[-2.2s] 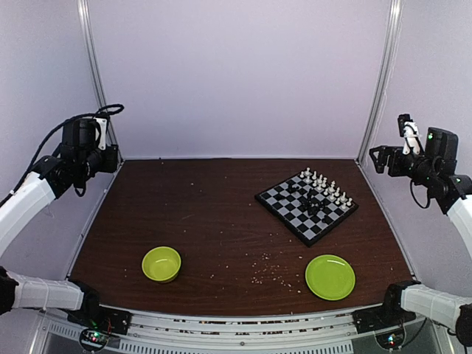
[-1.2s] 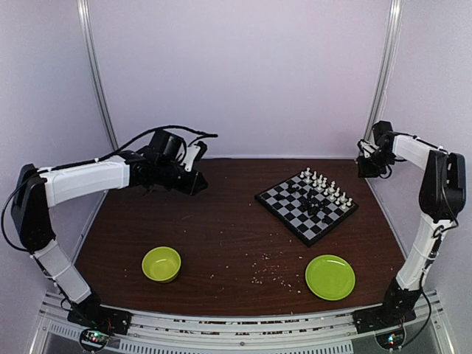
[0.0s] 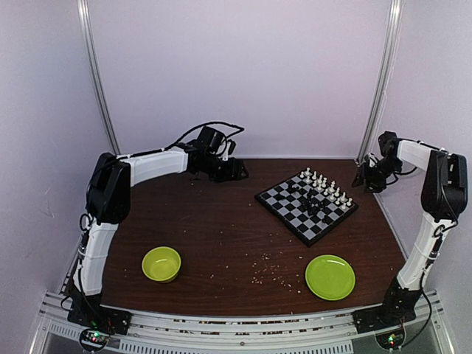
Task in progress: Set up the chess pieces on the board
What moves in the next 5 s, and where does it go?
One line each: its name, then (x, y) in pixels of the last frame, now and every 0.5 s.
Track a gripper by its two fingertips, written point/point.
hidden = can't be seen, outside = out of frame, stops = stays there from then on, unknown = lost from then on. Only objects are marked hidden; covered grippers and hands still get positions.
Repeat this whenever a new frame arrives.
chessboard: (307, 205) (307, 205) (307, 205) (307, 205) (306, 205) (306, 205) (305, 205) (305, 207) (304, 212) (302, 216) (302, 216)
black chess piece: (295, 190) (295, 190) (295, 190) (295, 190) (295, 190) (294, 190) (294, 190) (293, 192) (292, 196) (291, 200) (291, 200)
black chess piece: (327, 220) (327, 220) (327, 220) (327, 220) (326, 220) (326, 220) (324, 221) (324, 223) (324, 228) (324, 232) (324, 232)
left gripper: (248, 173)/(246, 178) (249, 170)/(246, 175) (250, 167)/(246, 172) (251, 169)/(246, 173) (251, 174)/(246, 179) (254, 179)/(248, 184) (262, 187)/(255, 192) (261, 190)/(255, 196) (258, 197)/(253, 202) (254, 197)/(248, 202) (252, 190)/(246, 195)
right gripper: (353, 185)/(365, 192) (354, 190)/(364, 198) (355, 194)/(362, 204) (354, 197)/(360, 206) (352, 198)/(358, 206) (349, 198)/(356, 206) (349, 199)/(355, 206) (347, 200)/(354, 207) (346, 202)/(353, 208) (350, 206)/(357, 211) (360, 213)/(367, 217)

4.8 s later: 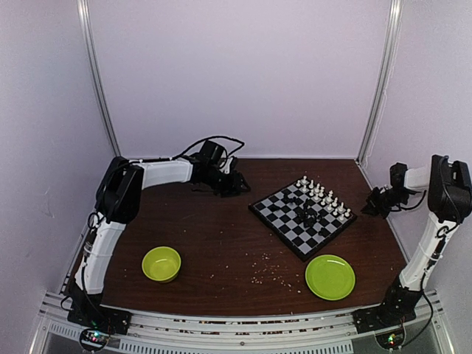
chessboard: (302, 216) (302, 217) (299, 224) (297, 227) stops
black chess piece: (291, 200) (290, 200) (287, 207) (285, 209) stops
black chess piece: (324, 232) (324, 233) (320, 241) (318, 244) stops
left gripper: (251, 188)/(245, 193) (256, 195)/(249, 200) (253, 205)/(247, 211) (251, 210)/(245, 216) stops
right gripper: (361, 211)/(368, 215) (357, 216)/(365, 220) (348, 216)/(355, 220) (353, 209)/(359, 216) (356, 216)/(364, 225) (359, 218)/(366, 223) (369, 220)/(374, 222) (368, 214)/(372, 214) (364, 208)/(368, 208) (355, 230)/(363, 233) (352, 232)/(358, 234)

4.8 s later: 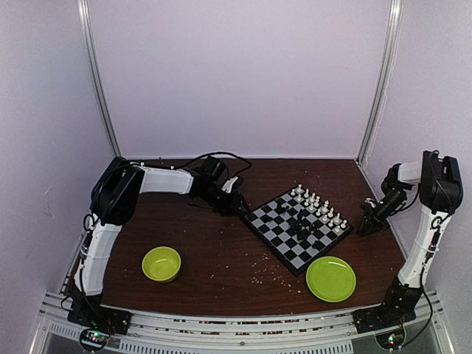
chessboard: (296, 228) (291, 227) (286, 226) (279, 224) (276, 224) (275, 223) (275, 223) (270, 225) (264, 231) (256, 238) (251, 242)
black chess piece: (285, 209) (279, 209) (272, 209) (264, 210) (259, 211) (259, 211) (259, 211) (254, 214) (245, 223) (233, 233) (226, 238)
black chess piece: (318, 245) (315, 242) (313, 240) (310, 237) (307, 234) (307, 234) (307, 234) (303, 234) (298, 235) (290, 238) (285, 240)
left gripper: (251, 211)/(244, 217) (246, 214)/(239, 220) (241, 216)/(234, 222) (234, 221)/(227, 228) (229, 228)/(223, 234) (229, 226)/(223, 232) (234, 214)/(228, 219) (234, 216)/(228, 221) (230, 226)/(223, 231) (220, 237)/(214, 242) (213, 234)/(207, 239)
right gripper: (356, 233)/(362, 235) (347, 230)/(353, 232) (338, 226)/(344, 228) (329, 223)/(335, 225) (322, 222)/(327, 224) (323, 221)/(329, 223) (321, 221)/(327, 223) (313, 222)/(319, 224) (304, 223)/(310, 226) (294, 227)/(300, 229) (297, 220)/(303, 222)

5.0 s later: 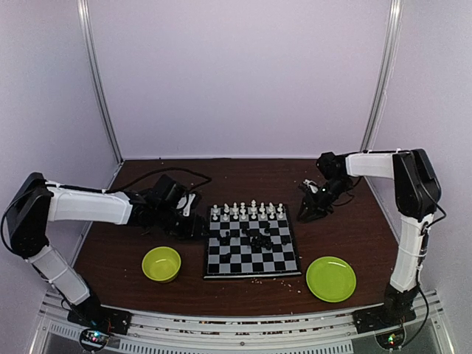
left gripper: (213, 234)/(207, 238) (221, 221)/(213, 228) (230, 222)/(222, 228) (236, 226)/(227, 229) (235, 231)/(226, 233) (234, 235)/(224, 236) (233, 237)/(223, 238) (232, 238)/(222, 238) stops
right gripper: (297, 219)/(303, 222) (336, 161)/(339, 165) (338, 185)/(351, 196) (337, 203)/(357, 219) stops

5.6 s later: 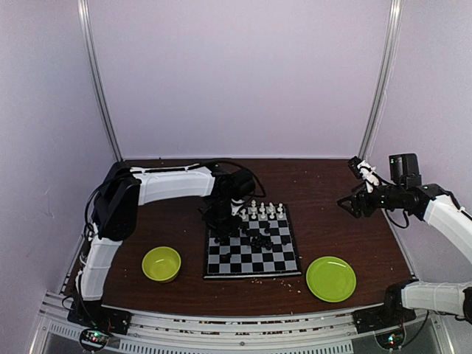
black chess piece: (226, 238) (225, 233) (221, 224) (241, 217) (264, 214) (264, 213) (264, 213) (264, 213) (284, 217) (290, 245) (292, 260)
left gripper: (229, 237)/(224, 238) (228, 232)/(223, 233) (223, 222)/(219, 224) (242, 215)/(239, 219) (265, 212)/(263, 216) (265, 212)/(263, 217) (265, 212)/(263, 217) (265, 212)/(261, 219) (242, 232)/(234, 240) (233, 227)/(223, 240) (229, 223)/(220, 239)
right gripper: (337, 202)/(356, 218) (338, 201)/(357, 217) (331, 184)/(353, 200) (304, 189)/(317, 200) (275, 203)/(277, 209) (265, 205)/(267, 212) (262, 207)/(264, 212) (262, 208)/(263, 212) (283, 214)/(284, 217) (289, 243)/(292, 245) (290, 258)/(294, 260)

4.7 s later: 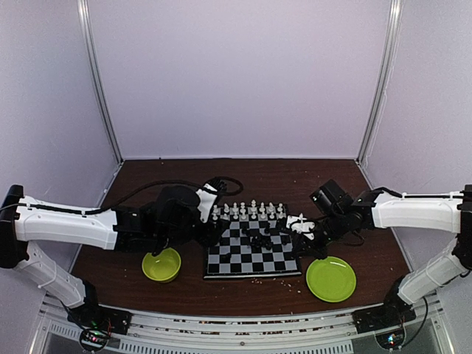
black chess piece: (285, 240) (285, 240) (285, 240) (285, 240) (285, 240) (285, 240) (285, 240) (285, 240) (285, 240) (273, 240) (258, 240)
left gripper: (229, 223)/(220, 240) (229, 223)/(220, 239) (229, 223)/(220, 240) (232, 227)/(223, 241) (240, 230)/(230, 242) (281, 228)/(271, 234) (291, 237)/(280, 243) (289, 239)/(280, 245) (288, 240)/(283, 243) (275, 239)/(271, 242) (260, 239)/(256, 242)
right gripper: (291, 255)/(294, 257) (289, 261)/(294, 262) (289, 261)/(294, 263) (292, 256)/(299, 258) (300, 241)/(307, 244) (345, 195)/(362, 209) (346, 195)/(362, 209) (345, 196)/(361, 209) (344, 198)/(357, 209) (343, 199)/(355, 209) (342, 200)/(353, 209)

